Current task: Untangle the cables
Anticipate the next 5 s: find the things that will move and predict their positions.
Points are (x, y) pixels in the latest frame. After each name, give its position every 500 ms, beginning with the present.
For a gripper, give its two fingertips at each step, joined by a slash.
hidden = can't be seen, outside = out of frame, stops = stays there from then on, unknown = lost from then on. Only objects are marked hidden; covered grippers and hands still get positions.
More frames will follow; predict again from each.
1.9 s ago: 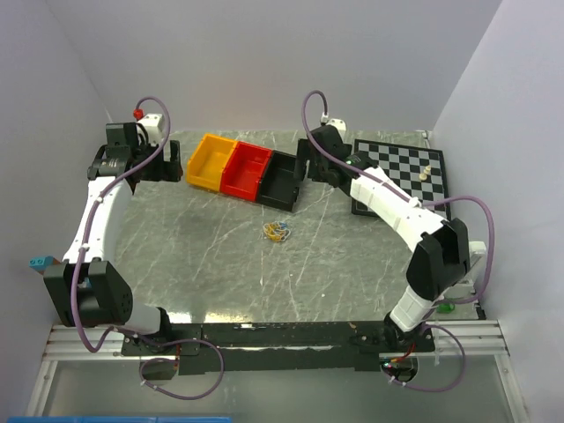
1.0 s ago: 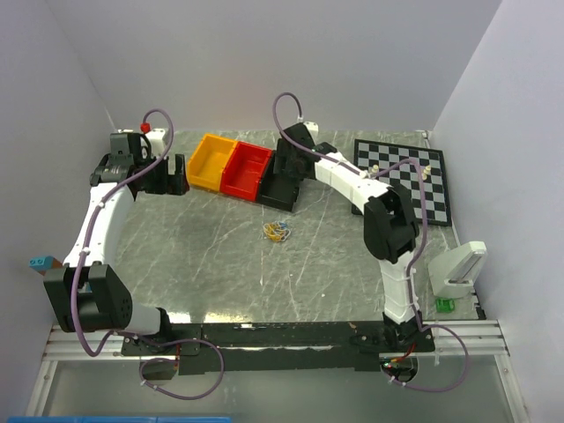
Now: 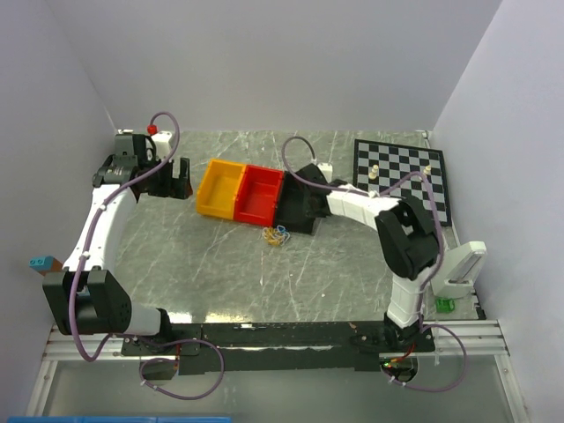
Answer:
joined yellow, red and black bins: (258, 196) (266, 206) (269, 210) (269, 210) (269, 210) (269, 210) (273, 216) (274, 224) stops
thin yellow cable: (273, 237) (274, 248) (274, 251) (274, 251) (270, 260) (276, 278) stops
thin blue cable: (279, 234) (281, 245) (281, 249) (281, 249) (279, 259) (285, 277) stops
thin white cable: (278, 236) (279, 247) (279, 250) (279, 250) (275, 260) (281, 278) stops
robot's left gripper: (164, 188)/(192, 192) (174, 193)/(201, 201) (184, 205)/(209, 217) (183, 207)/(208, 219) (183, 200)/(210, 208) (202, 198)/(219, 203) (213, 207)/(217, 208) (212, 221)/(219, 224) (203, 223)/(225, 231) (199, 225)/(221, 235) (235, 232)/(252, 253)
robot's right gripper: (313, 213)/(317, 213) (322, 228)/(330, 228) (293, 218)/(314, 216) (271, 253)/(288, 247) (278, 268)/(281, 266) (281, 278)/(287, 276) (281, 282)/(291, 276) (282, 281)/(295, 275) (296, 266)/(308, 263) (296, 263)/(307, 260) (287, 273)/(299, 269)

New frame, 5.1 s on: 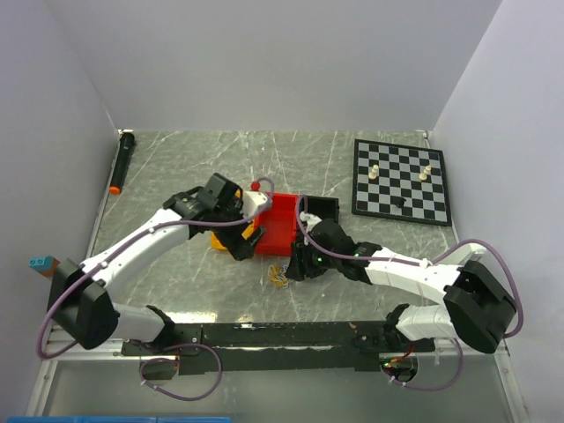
thin yellow cable: (278, 276) (278, 276) (281, 277) (280, 283) (275, 288) (270, 288) (268, 288) (268, 285) (268, 284) stops
thin blue cable: (286, 275) (287, 276) (289, 279) (284, 289) (279, 293) (275, 290) (274, 290) (274, 287) (275, 287) (274, 283) (273, 282)
thin white cable: (284, 276) (284, 276) (286, 279) (283, 287) (278, 291) (273, 289) (272, 289) (272, 287) (273, 286) (272, 283) (270, 282)
robot's left gripper: (236, 234)/(253, 256) (253, 246)/(266, 267) (272, 255)/(282, 275) (281, 273)/(282, 274) (275, 281)/(275, 281) (270, 277)/(270, 277) (269, 278)/(269, 278) (269, 274)/(269, 274) (268, 274)/(268, 274) (265, 270)/(265, 270) (265, 270)/(265, 270)
robot's right gripper: (286, 274)/(298, 270) (283, 285)/(289, 283) (298, 292)/(304, 290) (303, 287)/(310, 286) (294, 288)/(301, 287) (284, 295)/(291, 292) (279, 296)/(288, 293) (277, 288)/(285, 286) (285, 293)/(295, 291) (277, 293)/(284, 291) (275, 289)/(277, 288)

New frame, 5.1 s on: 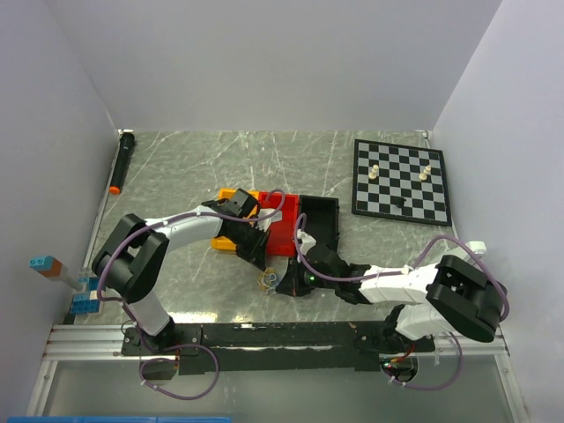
thin yellow cable: (266, 280) (263, 283) (295, 281) (302, 282) (304, 282) (304, 283) (299, 281) (279, 278) (238, 256) (209, 234) (199, 220)
thin blue cable: (273, 282) (278, 284) (309, 286) (314, 287) (314, 287) (315, 288) (312, 289) (300, 285) (290, 273) (298, 274) (302, 276)
thin white cable: (270, 282) (271, 284) (303, 286) (308, 287) (310, 288) (310, 288) (308, 288) (294, 284) (269, 268) (247, 255) (238, 245)
robot's left gripper: (265, 270)/(265, 270) (251, 273)/(251, 273) (223, 252)/(223, 252) (258, 243)/(267, 258) (287, 262)/(295, 272) (294, 272)/(301, 281) (293, 277)/(293, 277) (265, 260)/(265, 260) (208, 229)/(208, 229) (140, 194)/(140, 194) (111, 154)/(111, 154)
robot's right gripper: (277, 288)/(277, 288) (291, 287)/(291, 287) (321, 294)/(321, 294) (319, 301)/(319, 301) (319, 300)/(319, 300) (319, 300)/(319, 300) (320, 301)/(320, 301) (320, 299)/(320, 299) (322, 290)/(322, 290) (332, 287)/(332, 287) (338, 296)/(338, 296)

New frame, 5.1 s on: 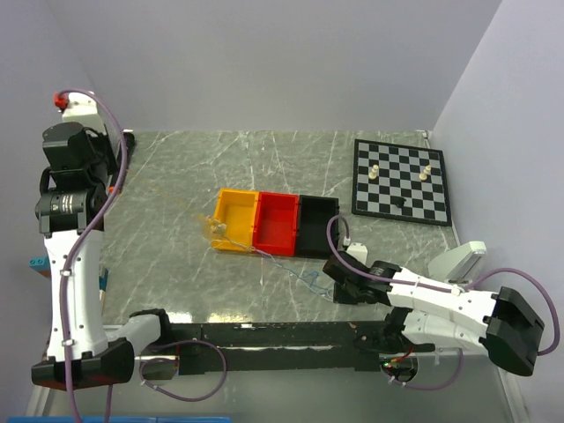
thin yellow cable: (198, 217) (205, 228) (220, 251) (224, 256) (224, 256) (224, 256) (224, 256) (224, 256) (224, 256) (224, 256) (227, 261)
thin blue cable: (302, 276) (288, 280) (256, 279) (249, 278) (249, 278) (249, 278) (249, 278) (249, 278) (249, 278) (250, 279) (264, 279)
thin white cable: (236, 242) (241, 250) (249, 261) (251, 263) (251, 263) (251, 263) (251, 263) (251, 263) (251, 263) (251, 263) (256, 266)
robot's left gripper: (103, 148)/(103, 148) (168, 174)/(168, 174) (184, 211)/(185, 211) (183, 232)/(183, 232) (177, 236)/(177, 236) (177, 236)/(177, 236) (177, 237)/(177, 237) (178, 238)/(178, 238) (178, 239)/(178, 239) (178, 241)/(178, 241) (171, 249)/(171, 249)
robot's right gripper: (338, 298)/(338, 298) (323, 297)/(333, 296) (304, 280)/(321, 275) (274, 288)/(291, 281) (256, 287)/(269, 283) (263, 288)/(268, 286) (268, 285)/(268, 285) (265, 285)/(279, 281) (258, 285)/(272, 281) (267, 282)/(268, 282) (289, 286)/(289, 286)

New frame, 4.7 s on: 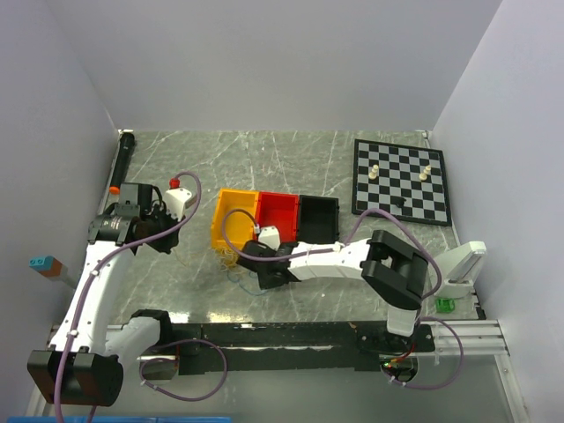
thin yellow cable: (224, 256) (229, 264) (242, 266) (247, 267) (251, 272) (255, 279) (226, 275) (198, 283) (187, 286) (183, 285) (182, 282)
thin blue cable: (251, 280) (273, 278) (286, 278) (290, 279) (295, 283) (298, 288) (290, 277) (309, 254) (361, 227) (394, 212) (453, 181)
thin white cable: (251, 263) (259, 268) (268, 270) (271, 271) (275, 273) (281, 278) (265, 268) (263, 263) (272, 258) (277, 248) (234, 266)
robot's left gripper: (178, 242)/(178, 242) (161, 263)/(161, 263) (151, 236)/(170, 250) (218, 225)/(232, 249) (251, 250)/(260, 268) (266, 270)/(267, 273) (241, 267)/(241, 267) (192, 282)/(192, 282) (185, 276)/(185, 276) (180, 272)/(180, 272) (177, 271)/(177, 271)
robot's right gripper: (269, 282)/(269, 282) (297, 279)/(297, 279) (311, 266)/(311, 266) (311, 273)/(311, 273) (326, 285)/(326, 285) (324, 294)/(324, 294) (324, 279)/(324, 279) (343, 252)/(343, 252) (402, 209)/(402, 209) (449, 183)/(449, 183) (500, 159)/(500, 159)

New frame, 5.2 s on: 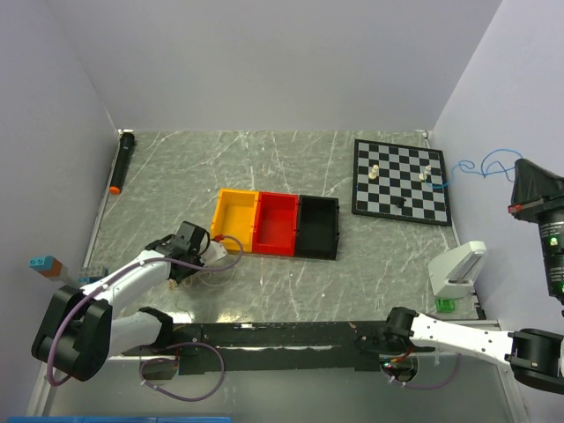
thin yellow cable: (182, 281) (190, 256) (192, 260) (193, 263) (192, 264) (191, 264) (192, 265) (193, 265) (193, 265) (197, 263) (210, 266)
thin blue cable: (476, 169) (390, 182) (341, 196) (319, 207) (320, 212) (322, 213) (327, 209) (325, 211) (318, 219) (317, 232) (317, 232)
thin white cable: (214, 275) (218, 260) (218, 261) (218, 261) (218, 262) (218, 263) (218, 263) (219, 263) (219, 262) (220, 261) (228, 263)
robot's left gripper: (177, 271)/(177, 271) (192, 246)/(192, 246) (194, 251)/(194, 251) (194, 252)/(194, 252) (193, 253)/(193, 253) (194, 255)/(194, 255) (193, 256)/(193, 256) (194, 257)/(194, 257) (194, 256)/(194, 256) (197, 252)/(197, 252) (208, 257)/(208, 257)
robot's right gripper: (513, 154)/(513, 154) (420, 160)/(420, 160) (350, 170)/(350, 170) (338, 181)/(338, 181) (335, 192)/(335, 192) (355, 196)/(355, 196) (366, 192)/(366, 192) (354, 196)/(354, 196) (327, 204)/(334, 206) (319, 202)/(331, 203) (285, 252)/(298, 244)

